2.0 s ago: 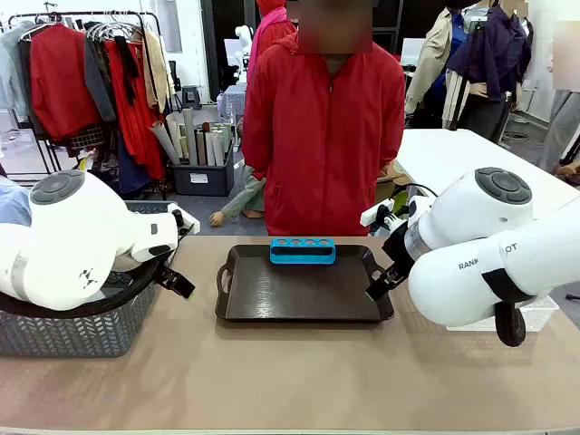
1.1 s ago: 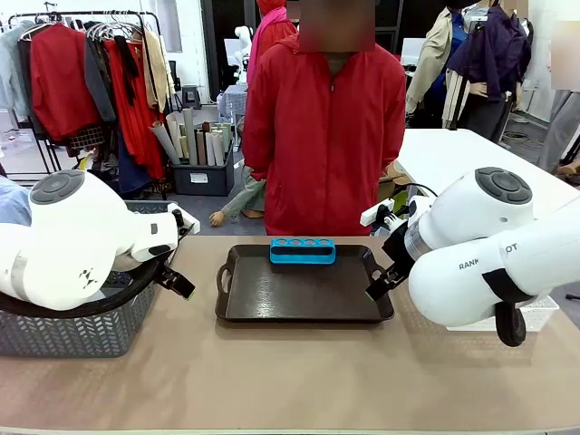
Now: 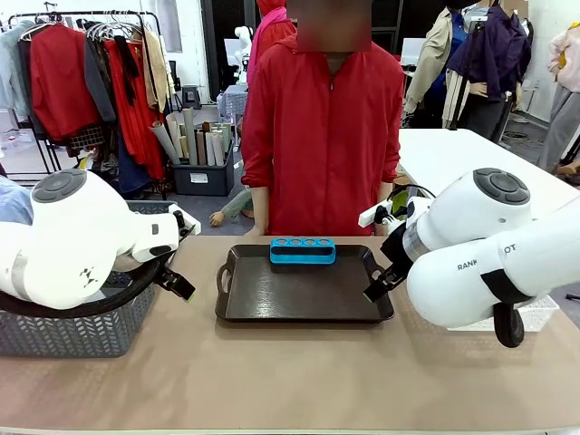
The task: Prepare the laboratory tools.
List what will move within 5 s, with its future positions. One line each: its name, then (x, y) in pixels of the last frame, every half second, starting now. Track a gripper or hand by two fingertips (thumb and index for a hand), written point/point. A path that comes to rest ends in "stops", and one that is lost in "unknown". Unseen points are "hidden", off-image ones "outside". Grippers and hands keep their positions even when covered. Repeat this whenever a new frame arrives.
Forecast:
hand on the left: (261, 245)/(250, 253) (261, 245)/(250, 254) (265, 247)/(257, 256) (268, 248)/(263, 257) (268, 248)/(263, 257) (268, 248)/(263, 257) (266, 249)/(261, 258) (266, 249)/(260, 258) (265, 249)/(259, 258) (266, 250)/(261, 259) (270, 249)/(265, 258)
hand on the right: (375, 243)/(380, 252) (375, 243)/(380, 252) (375, 245)/(380, 254) (374, 246)/(378, 255) (373, 246)/(378, 255) (372, 247)/(377, 256) (371, 247)/(376, 256) (370, 247)/(374, 256) (370, 247)/(374, 256) (380, 238)/(386, 248) (419, 226)/(428, 233)
robot's left gripper: (189, 299)/(161, 280) (201, 298)/(174, 280) (203, 273)/(184, 256) (187, 235)/(170, 219) (188, 231)/(170, 215) (188, 225)/(172, 209) (177, 173)/(166, 159) (165, 140)/(154, 126) (162, 128)/(150, 114) stops
robot's right gripper: (387, 271)/(359, 291) (370, 271)/(342, 288) (381, 238)/(357, 253) (409, 209)/(387, 222) (415, 209)/(393, 223) (405, 198)/(385, 211) (421, 151)/(405, 163) (446, 114)/(432, 123) (447, 90)/(433, 100) stops

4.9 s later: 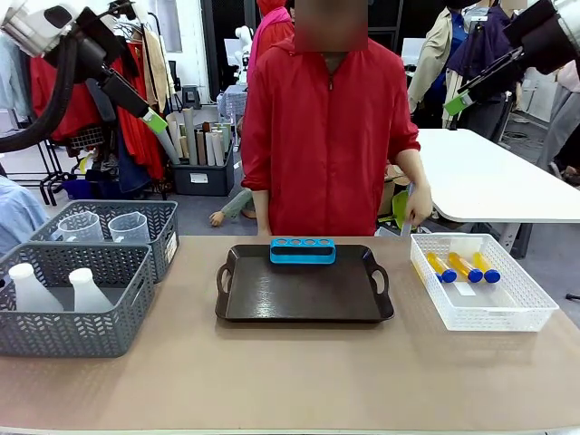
yellow test tube with blue cap: (485, 267) (485, 267) (481, 264) (457, 227) (372, 130) (336, 67) (326, 19) (324, 24) (325, 76) (330, 181) (327, 224)
hand on the left: (270, 249)/(265, 258) (270, 247)/(265, 256) (269, 246)/(264, 255) (266, 247)/(261, 256) (259, 248)/(254, 257) (256, 250)/(251, 259) (256, 252)/(250, 261) (255, 251)/(249, 260) stops
hand on the right: (407, 220)/(414, 227) (467, 251)/(482, 259) (475, 266)/(496, 273) (452, 224)/(473, 227) (377, 127)/(381, 112) (341, 62)/(340, 42) (336, 12)/(333, 7) (332, 10)/(329, 1) (331, 63)/(328, 48) (333, 178)/(333, 163) (330, 222)/(328, 208)
robot's left gripper: (161, 129)/(149, 115) (161, 129)/(149, 115) (161, 129)/(149, 115) (161, 129)/(149, 115) (127, 160)/(107, 143) (83, 208)/(53, 191) (80, 219)/(48, 204) (78, 231)/(42, 218) (82, 271)/(41, 264) (89, 274)/(49, 268) (94, 280)/(54, 274)

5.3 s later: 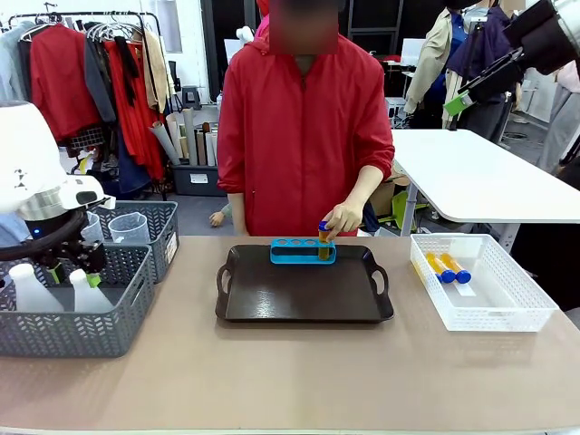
orange test tube with blue cap: (455, 268) (455, 268) (455, 268) (455, 268) (459, 264) (456, 237) (404, 167) (342, 84) (322, 34) hidden hidden
translucent white conical flask: (92, 300) (92, 300) (90, 275) (86, 200) (113, 143) (118, 139) (133, 143) (196, 146) (286, 171) (320, 191) (338, 209)
hand on the left: (247, 251)/(242, 260) (237, 253)/(232, 262) (238, 253)/(232, 262) (246, 249)/(240, 258) (257, 245)/(252, 254) stops
hand on the right: (327, 238)/(324, 224) (343, 219)/(364, 227) (376, 222)/(392, 227) (452, 258)/(469, 262) (454, 269)/(473, 272) (451, 235)/(469, 234) (401, 160)/(412, 151) (335, 75)/(340, 59) (320, 23)/(322, 9) (318, 7)/(319, 0) (317, 0)/(317, 0)
robot's left gripper: (94, 285)/(62, 279) (90, 285)/(73, 282) (88, 262)/(71, 259) (79, 173)/(60, 169) (111, 112)/(95, 106) (110, 112)/(94, 106) (115, 114)/(100, 108) (192, 118)/(179, 111) (289, 145)/(277, 137) (339, 182)/(329, 172) (340, 185)/(330, 174)

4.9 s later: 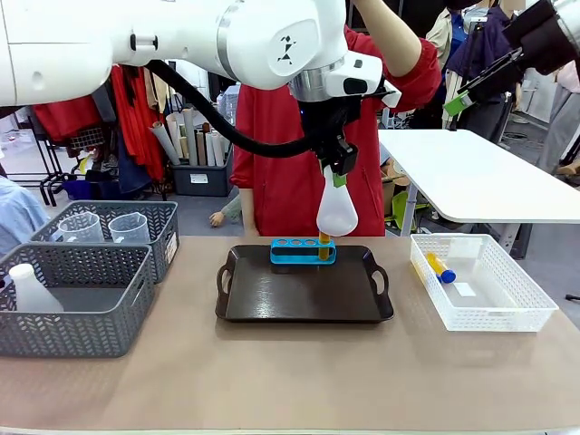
orange test tube with blue cap: hidden (313, 7) (310, 11) (308, 15) (306, 19) (300, 54) (303, 150) (308, 220) (310, 240) stops
translucent white conical flask: (336, 204) (345, 230) (346, 254) (340, 269) (337, 276) stops
hand on the left: (257, 247)/(252, 256) (257, 247)/(252, 256) (257, 247)/(252, 256) (256, 247)/(251, 256) (256, 247)/(250, 256) (255, 247)/(249, 256) (254, 247)/(248, 256) (253, 247)/(247, 256) (246, 248)/(241, 257) (238, 252)/(232, 261) (239, 252)/(234, 261)
hand on the right: (317, 0)/(317, 0) (317, 0)/(317, 0) (315, 0)/(315, 0) (313, 1)/(313, 0) (310, 4)/(310, 0) (296, 41)/(297, 22) (302, 141)/(302, 128) (309, 214)/(305, 201) (315, 228)/(308, 226) (328, 218)/(328, 219) (385, 223)/(402, 231)
robot's left gripper: (340, 184)/(330, 174) (347, 209)/(338, 198) (354, 242)/(346, 231) (347, 257)/(339, 245) (345, 264)/(338, 253) (347, 263)/(335, 245) (345, 248)/(326, 225) (332, 233)/(311, 212) (277, 205)/(250, 187) (215, 191)/(182, 178) (212, 188)/(177, 177)

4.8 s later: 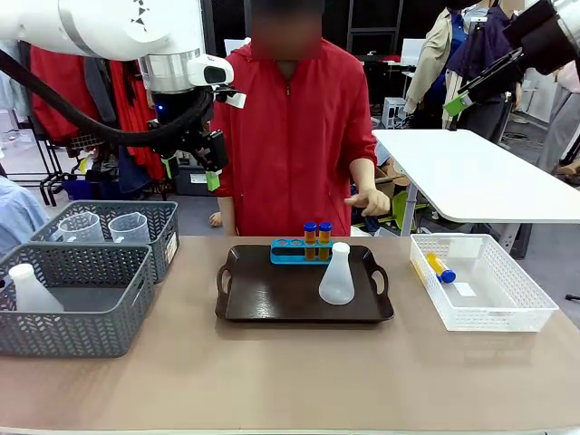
yellow test tube with blue cap: (440, 267) (440, 267) (415, 221) (390, 174) (365, 128) (330, 81) (319, 25) (314, 2) hidden (299, 25) (293, 152)
hand on the left: (237, 253)/(231, 262) (244, 250)/(238, 259) (248, 249)/(242, 258) (252, 248)/(246, 257) (256, 247)/(250, 256) (256, 247)/(251, 256) (256, 247)/(251, 256) (254, 247)/(249, 256) (251, 247)/(245, 256) stops
hand on the right: (345, 201)/(364, 213) (445, 256)/(458, 257) (417, 210)/(427, 206) (388, 165)/(396, 155) (360, 120)/(365, 104) (325, 71)/(327, 52) (316, 13)/(318, 0) (315, 0)/(316, 0) outside (297, 7)/(295, 0) (289, 141)/(289, 131)
robot's left gripper: (212, 188)/(177, 176) (211, 189)/(176, 177) (181, 179)/(141, 169) (145, 182)/(102, 179) (136, 208)/(94, 209) (138, 208)/(96, 209) (113, 205)/(71, 209) (92, 214)/(50, 221) (87, 226)/(48, 231) (77, 229)/(38, 232) (79, 229)/(42, 230)

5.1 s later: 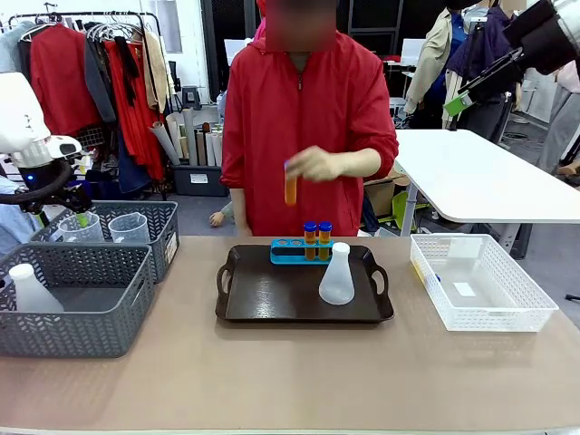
yellow test tube with blue cap: (291, 183) (296, 225) (296, 240) stops
yellow test tube with blue cap: (427, 272) (427, 272) (427, 272) (427, 272) (427, 272) (427, 272) (421, 245) (410, 200) (393, 154) (352, 104) (322, 61)
clear plastic measuring cup: (82, 234) (82, 234) (82, 234) (82, 234) (82, 234) (84, 233) (79, 212) (69, 178) (62, 150) stops
hand on the left: (249, 247)/(244, 256) (245, 248)/(239, 257) (240, 250)/(234, 259) (237, 251)/(232, 260) (237, 251)/(232, 260) (247, 246)/(241, 255) (251, 244)/(246, 253) stops
hand on the right: (287, 175)/(287, 164) (297, 217)/(293, 211) (306, 222)/(308, 222) (334, 203)/(349, 210) (380, 193)/(395, 201) (415, 245)/(430, 256) (423, 239)/(436, 244) (413, 195)/(422, 189) (397, 151)/(402, 135) (354, 101)/(359, 84) (325, 53)/(328, 34)
robot's left gripper: (82, 227)/(47, 228) (86, 232)/(54, 230) (84, 239)/(52, 237) (87, 246)/(55, 243) (85, 246)/(61, 244) (75, 246)/(68, 245) (69, 233)/(64, 232) (49, 193)/(44, 192) (40, 150)/(35, 150) stops

